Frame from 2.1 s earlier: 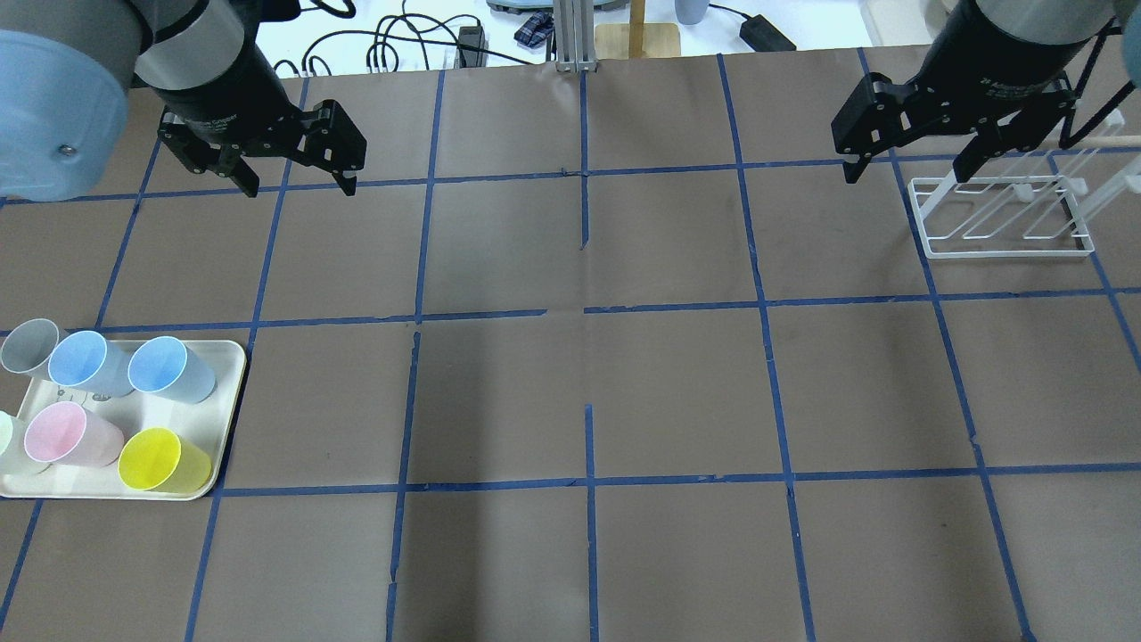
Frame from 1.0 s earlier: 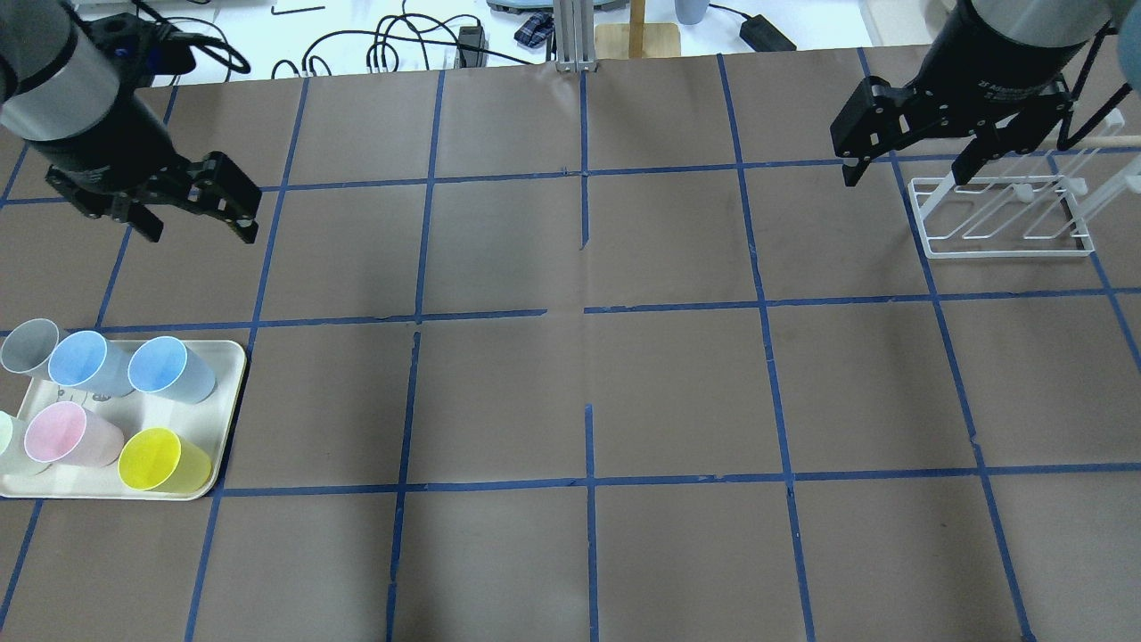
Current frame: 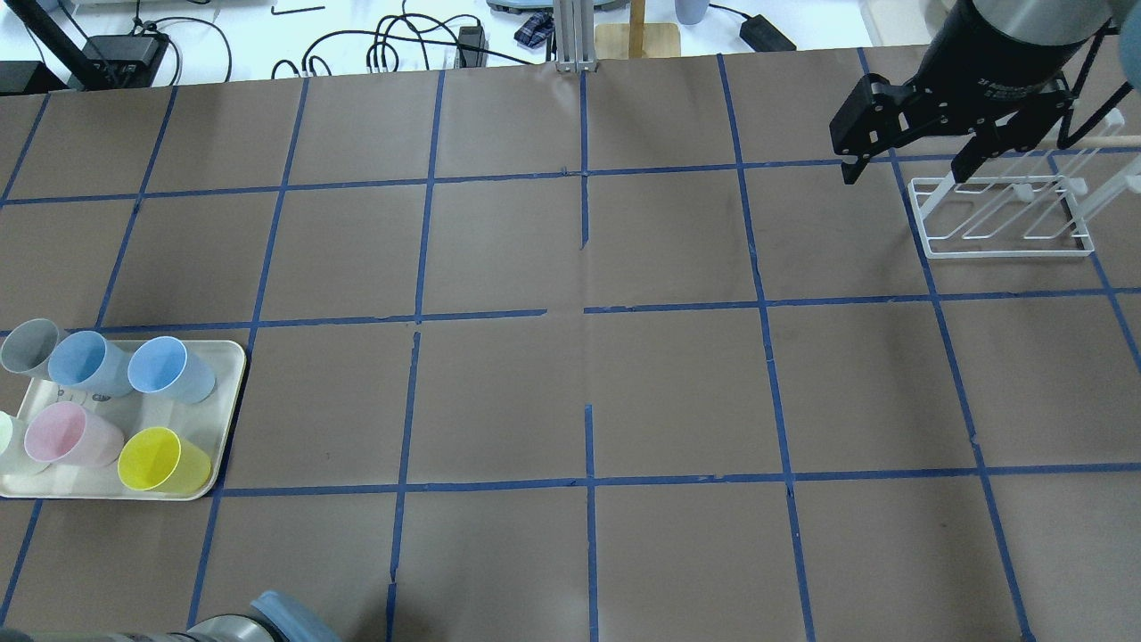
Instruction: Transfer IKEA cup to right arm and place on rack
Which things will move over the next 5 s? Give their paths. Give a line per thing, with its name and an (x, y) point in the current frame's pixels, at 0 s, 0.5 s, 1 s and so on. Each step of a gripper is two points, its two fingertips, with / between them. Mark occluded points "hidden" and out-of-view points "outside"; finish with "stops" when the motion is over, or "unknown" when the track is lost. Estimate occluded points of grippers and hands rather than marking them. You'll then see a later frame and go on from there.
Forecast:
grey plastic cup: (37, 351) (37, 351) (37, 351) (37, 351) (37, 351) (37, 351) (36, 351) (29, 344) (12, 317) (4, 258) (82, 151)
robot's left gripper: outside outside outside outside/(15, 345) outside/(35, 345) (4, 347)/(49, 356) (10, 352)/(45, 360) (29, 357)/(31, 358) (12, 346)/(13, 347) outside (81, 165)/(82, 164)
robot's right gripper: (851, 175)/(951, 175) (851, 176)/(951, 176) (851, 177)/(951, 176) (851, 177)/(951, 176) (851, 177)/(951, 176) (851, 177)/(951, 177) (851, 177)/(951, 177) (851, 177)/(951, 177) (855, 173)/(957, 171) (850, 168)/(950, 168) (801, 162)/(891, 166)

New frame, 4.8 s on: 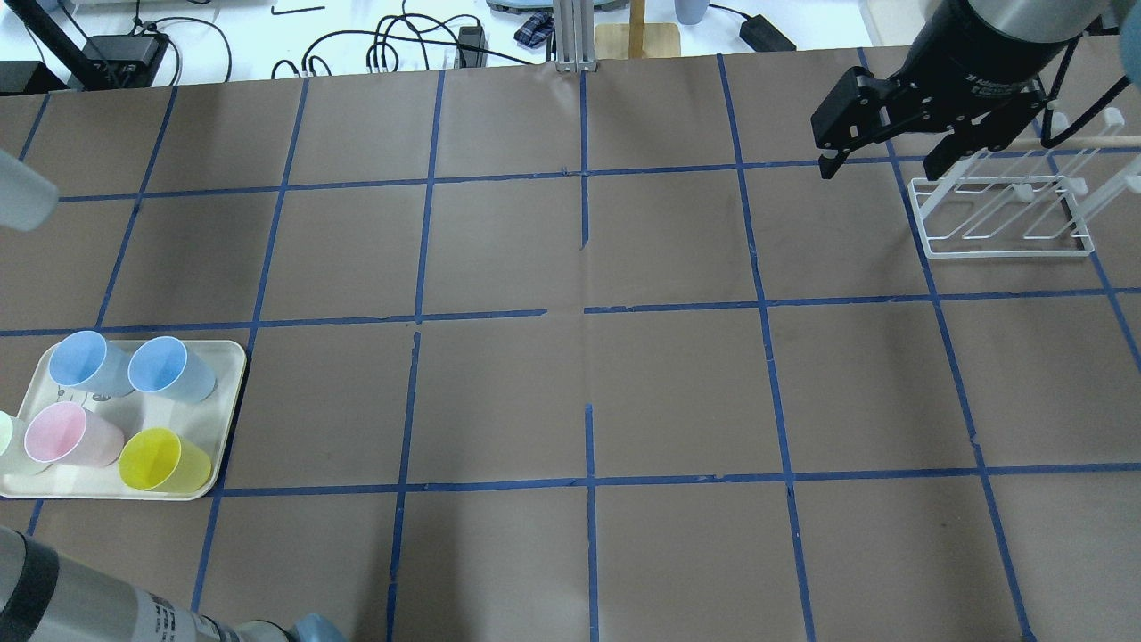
grey plastic cup: (11, 189) (165, 108) (297, 92) (426, 83) (510, 57) (562, 54) (582, 53) stops
robot's left gripper: outside (180, 133)/(180, 132) (338, 109)/(338, 107) (443, 122)/(443, 119) (530, 94)/(530, 91) (594, 91)/(594, 87) stops
robot's right gripper: (829, 169)/(924, 172) (785, 139)/(863, 150) (808, 85)/(857, 131) (780, 4)/(794, 79) outside/(738, 74) (716, 3)/(697, 98) outside/(666, 96) outside/(634, 104) outside/(630, 101) (636, 5)/(626, 102) (622, 9)/(615, 107)

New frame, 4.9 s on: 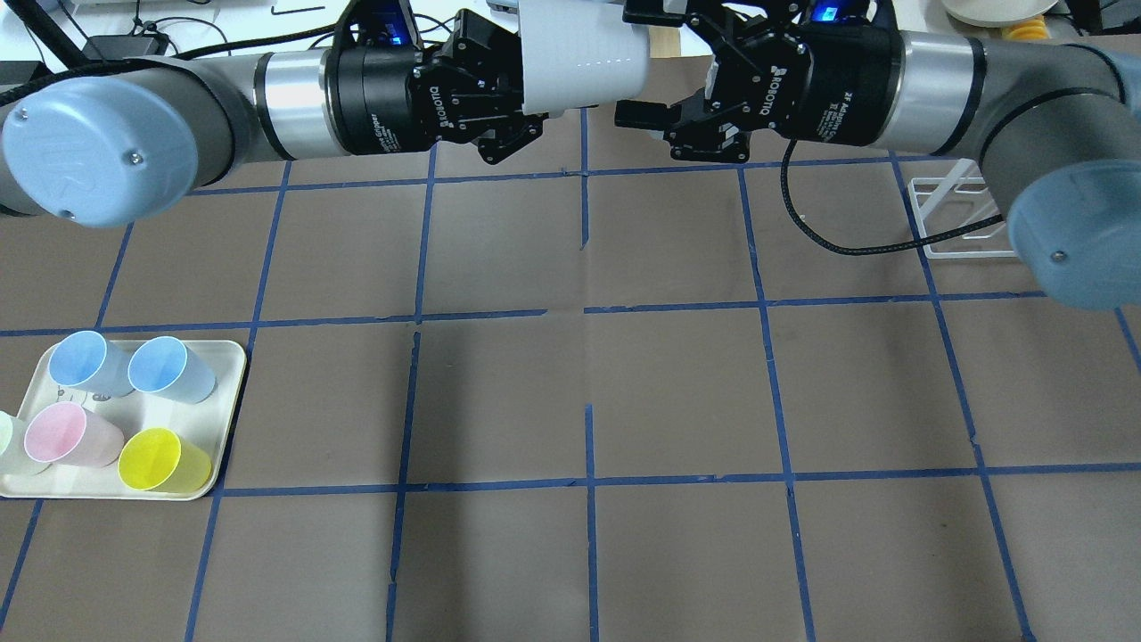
grey plastic cup: (583, 53) (583, 52) (583, 51) (582, 50) (581, 49) (581, 47) (608, 37) (669, 41) (737, 112) (861, 177) (994, 199)
robot's left gripper: (603, 90)/(603, 86) (603, 90)/(603, 86) (603, 89)/(603, 86) (603, 88)/(603, 84) (603, 87)/(603, 82) (595, 113)/(594, 46) (586, 109)/(585, 40) (535, 85)/(527, 10) (483, 125)/(483, 57) (393, 216)/(430, 195) (339, 225)/(398, 241)
robot's right gripper: (623, 10)/(615, 108) (621, 4)/(613, 99) (620, 2)/(613, 92) (612, 13)/(607, 83) (612, 11)/(607, 81) (612, 12)/(607, 82) (631, 3)/(625, 73) outside/(704, 60) (751, 83)/(771, 125) (864, 155)/(914, 167) (982, 179)/(1047, 174)

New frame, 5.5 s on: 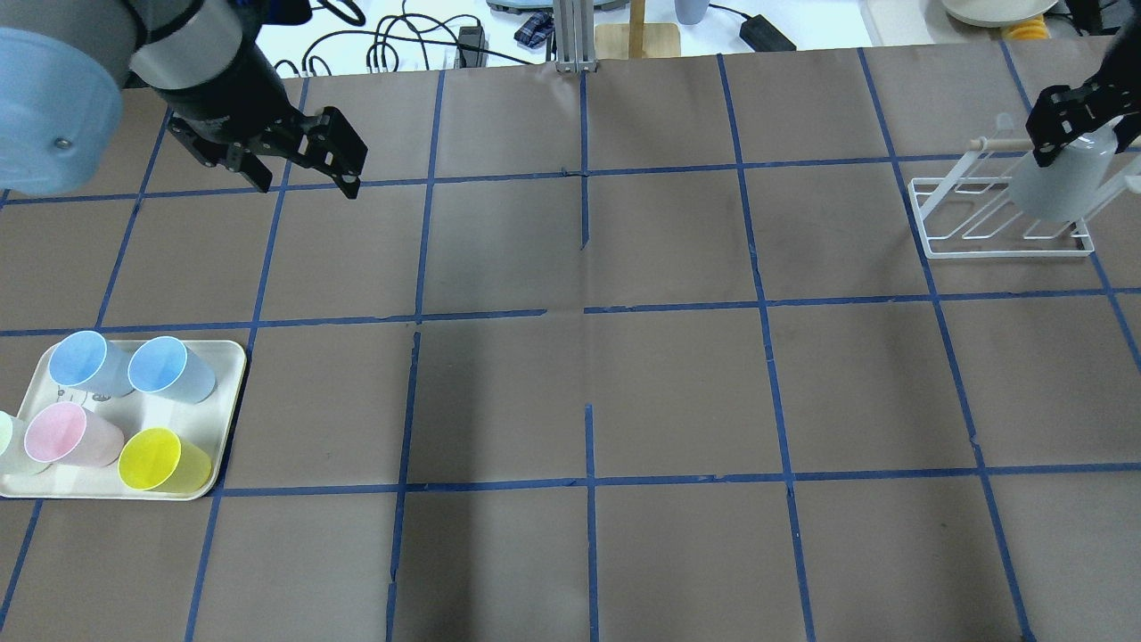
grey plastic cup: (1063, 177) (1053, 176) (1040, 175) (1030, 180) (1019, 194) (1007, 216) stops
robot's left gripper: (273, 186)/(349, 191) (253, 170)/(341, 163) (254, 178)/(343, 173) stops
robot's right gripper: (1045, 157)/(1109, 145) (1042, 157)/(1101, 145) (1025, 157)/(1081, 146) (1018, 160)/(1072, 149) (1010, 167)/(1065, 155) (1008, 162)/(1077, 146) (1025, 143)/(1109, 126) (1039, 163)/(1133, 150) (1009, 168)/(1105, 157) (869, 178)/(963, 166) (786, 200)/(879, 184)

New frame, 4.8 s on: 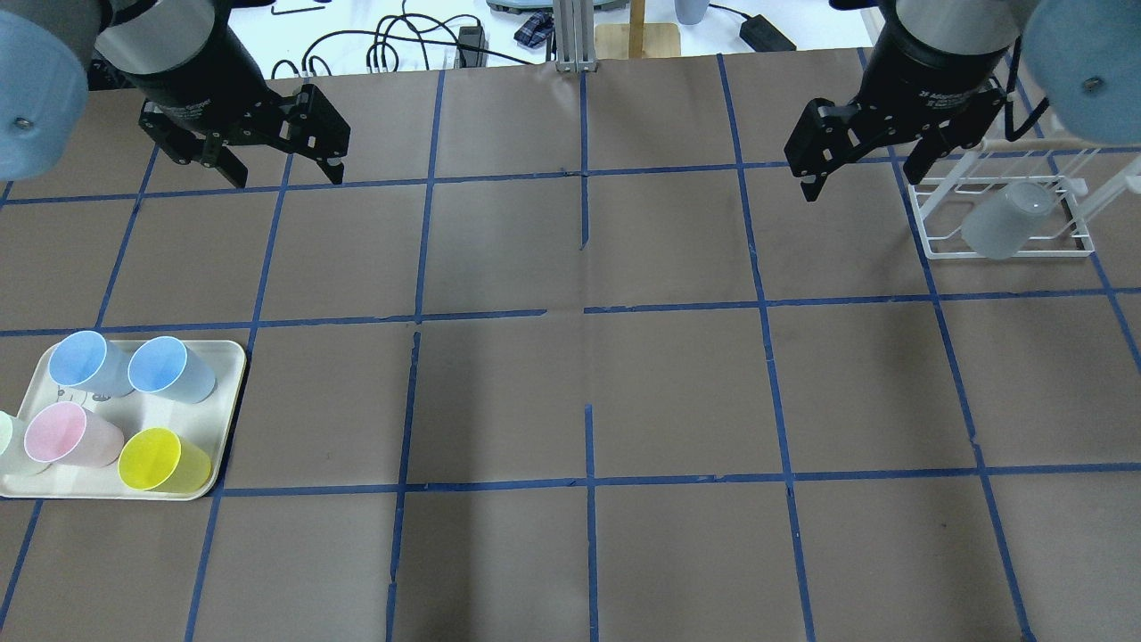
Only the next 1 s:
robot's right gripper: (814, 192)/(907, 178) (775, 197)/(869, 181) (776, 179)/(872, 164)

